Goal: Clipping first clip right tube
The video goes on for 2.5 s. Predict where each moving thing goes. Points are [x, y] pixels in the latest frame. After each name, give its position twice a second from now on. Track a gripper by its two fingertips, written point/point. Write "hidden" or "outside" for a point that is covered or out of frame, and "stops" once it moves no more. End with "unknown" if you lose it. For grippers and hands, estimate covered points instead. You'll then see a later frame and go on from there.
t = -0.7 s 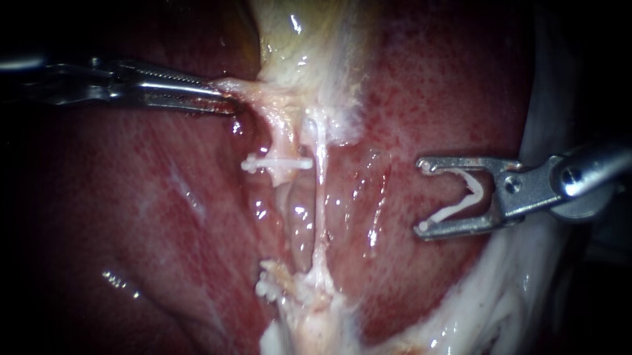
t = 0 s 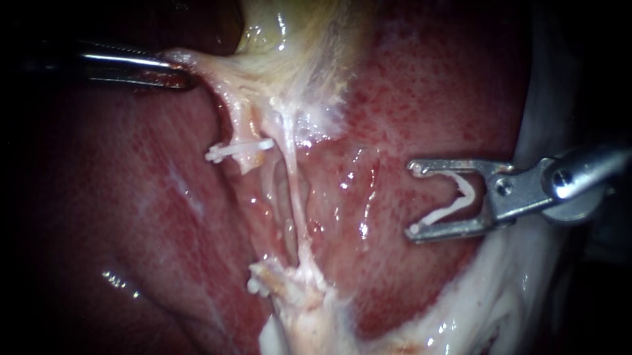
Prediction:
white V-shaped surgical clip: [447, 196] [386, 222] [333, 236] [309, 243] [307, 257] [305, 256]
right gripper: [409, 166]/[407, 234] [352, 194]/[347, 257] [301, 211]/[293, 267] [274, 220]/[268, 274] [268, 238]/[269, 286] [265, 246]/[266, 281]

